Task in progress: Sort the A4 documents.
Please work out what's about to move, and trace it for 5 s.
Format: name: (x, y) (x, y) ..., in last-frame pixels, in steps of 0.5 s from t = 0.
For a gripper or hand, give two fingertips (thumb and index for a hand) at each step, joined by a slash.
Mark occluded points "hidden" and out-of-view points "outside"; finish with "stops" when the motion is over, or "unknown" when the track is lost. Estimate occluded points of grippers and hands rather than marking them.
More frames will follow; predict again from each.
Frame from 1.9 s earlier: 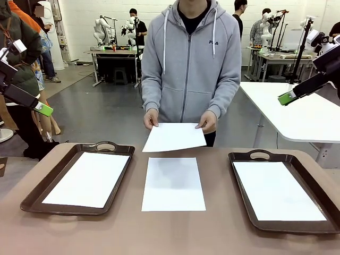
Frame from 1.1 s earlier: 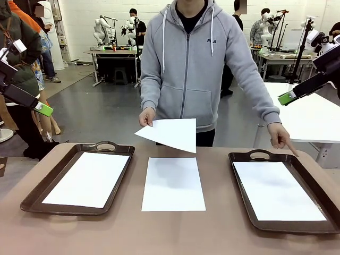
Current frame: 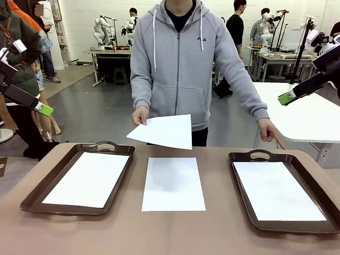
robot's right gripper: (284, 103)/(280, 102) (283, 105)/(278, 104) (246, 125)/(239, 114) (213, 127)/(209, 109) (198, 134)/(196, 115) (186, 138)/(183, 118) (183, 139)/(181, 118) (180, 136)/(179, 124) (179, 132)/(179, 131) stops

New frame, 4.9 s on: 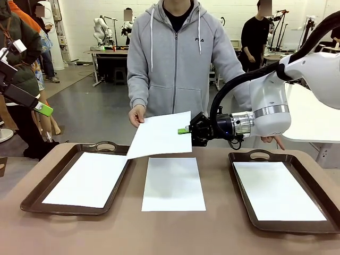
white A4 sheet: (163, 135) (163, 136) (164, 138) (165, 140) (169, 145) (170, 147) (180, 144) (220, 144) (255, 158) (263, 170) (258, 174)
hand on the left: (143, 122)/(139, 127) (144, 123)/(141, 128) (144, 124)/(142, 129) (146, 127)/(144, 131) (149, 136)/(144, 139) (144, 143)/(140, 144) stops
robot's right gripper: (179, 133)/(179, 132) (179, 133)/(179, 133) (179, 133)/(179, 133) (179, 133)/(179, 133) (179, 133)/(179, 133) (179, 133)/(179, 133) (185, 131)/(185, 130) (223, 132)/(223, 132) (268, 142)/(268, 142) (269, 153)/(269, 153) (267, 163)/(267, 163)

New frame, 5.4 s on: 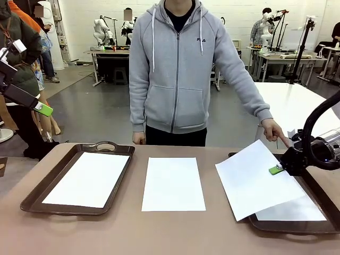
white A4 sheet: (258, 181) (272, 185) (279, 188) (277, 186) (276, 188) stops
hand on the right: (269, 140)/(289, 147) (270, 140)/(290, 148) (268, 140)/(288, 148) (267, 140)/(287, 148) (266, 139)/(286, 147) (235, 120)/(241, 126) (208, 141)/(212, 144) (206, 142)/(209, 146) stops
robot's right gripper: (271, 173)/(271, 173) (286, 178)/(286, 178) (295, 184)/(295, 184) (293, 184)/(293, 184) (292, 189)/(290, 186) (300, 190)/(290, 181) (317, 189)/(298, 176) stops

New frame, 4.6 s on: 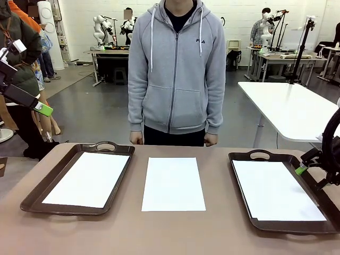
white A4 sheet: (173, 184) (173, 184) (173, 184) (173, 184) (173, 184) (173, 184) (173, 184) (174, 183) (177, 181) (183, 138) (184, 130)
hand on the left: (142, 143)/(136, 144) (142, 143)/(136, 144) (143, 143)/(137, 144) (143, 143)/(137, 144) (144, 143)/(138, 144) (144, 138)/(138, 140) (142, 130)/(137, 132) (153, 152)/(145, 158) (154, 150)/(152, 153) (161, 125)/(158, 128) (162, 118)/(158, 120)
hand on the right: (205, 142)/(207, 146) (205, 142)/(207, 146) (205, 142)/(207, 146) (205, 142)/(207, 146) (206, 143)/(209, 146) (207, 135)/(210, 140) (208, 123)/(211, 129) (197, 148)/(202, 161) (197, 149)/(199, 161) (200, 121)/(205, 126) (200, 121)/(206, 124)
robot's right gripper: (316, 188)/(297, 174) (316, 188)/(297, 174) (313, 169)/(296, 162) (293, 126)/(281, 130) (294, 99)/(289, 103) (291, 102)/(287, 103) stops

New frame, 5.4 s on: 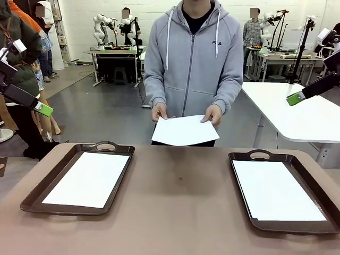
white A4 sheet: (185, 130) (184, 129) (186, 129) (190, 131) (187, 128) (184, 125) (182, 125) (180, 124) stops
hand on the left: (166, 118)/(160, 122) (132, 132)/(123, 138) (111, 136)/(97, 146) (110, 136)/(96, 148) (108, 136)/(95, 147) (107, 136)/(95, 148) stops
hand on the right: (201, 122)/(208, 124) (203, 121)/(211, 123) (205, 121)/(214, 124) (207, 123)/(216, 124) (203, 119)/(212, 121) (200, 117)/(209, 119) (199, 117)/(208, 119) stops
robot's left gripper: (50, 113)/(43, 110) (50, 113)/(43, 110) (50, 113)/(43, 110) (50, 113)/(43, 110) (50, 113)/(43, 110) (73, 116)/(64, 119) (108, 117)/(98, 128) (135, 114)/(127, 129) (151, 112)/(145, 128) (162, 113)/(158, 130) (164, 110)/(160, 130)

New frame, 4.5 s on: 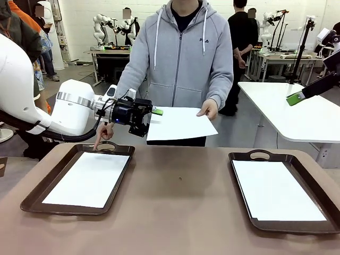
white A4 sheet: (179, 123) (179, 123) (180, 124) (180, 124) (180, 126) (178, 129) (173, 134) (172, 136) (166, 136) (145, 148) (120, 159)
hand on the right: (197, 115)/(206, 118) (197, 116)/(206, 118) (198, 116)/(207, 118) (198, 116)/(207, 118) (199, 114)/(208, 117) (200, 115)/(206, 118) (201, 116)/(203, 122) (202, 121)/(204, 125) (200, 137)/(205, 139) (205, 142)/(208, 145) (207, 143)/(209, 146)
robot's left gripper: (162, 113)/(158, 130) (164, 110)/(160, 130) (167, 114)/(165, 128) (167, 119)/(166, 122) (166, 120)/(166, 120) (166, 120)/(166, 120) (164, 119)/(164, 119) (164, 120)/(164, 120) (164, 120)/(164, 120) (152, 132)/(152, 132) (117, 142)/(117, 142)

